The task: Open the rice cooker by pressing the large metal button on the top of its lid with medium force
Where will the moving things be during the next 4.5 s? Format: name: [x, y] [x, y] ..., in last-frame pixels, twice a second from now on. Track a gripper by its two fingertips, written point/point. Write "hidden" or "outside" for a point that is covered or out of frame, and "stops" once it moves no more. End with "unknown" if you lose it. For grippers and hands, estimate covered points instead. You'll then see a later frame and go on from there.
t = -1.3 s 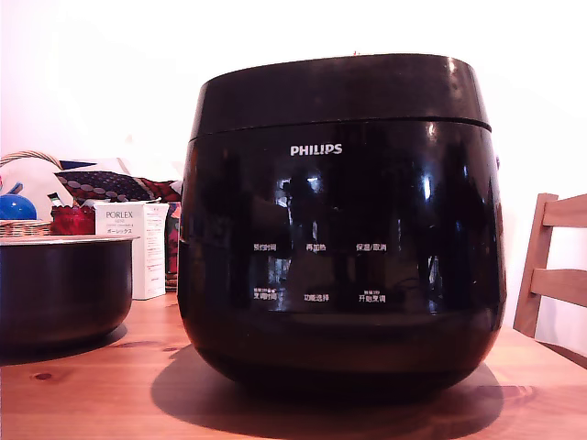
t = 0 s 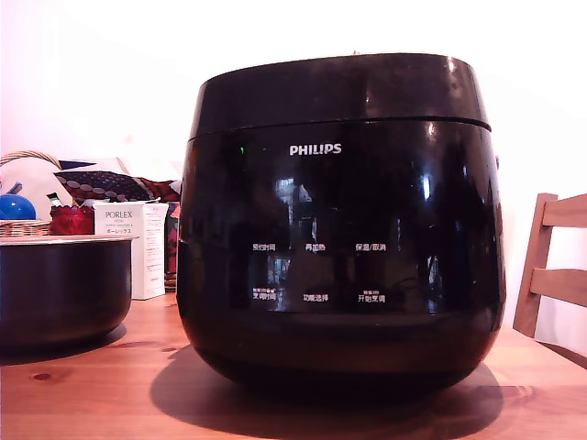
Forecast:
black rice cooker lid: [340, 93] [340, 93] [340, 93] [340, 93] [340, 93] [340, 94] [340, 94] [341, 94] [340, 83] [339, 64]
black robot gripper: outside outside outside outside [341, 69]/[336, 67] [344, 72]/[339, 70] [345, 73]/[340, 71] [348, 73]/[343, 71] [314, 54]/[308, 52] [253, 22]/[246, 19]

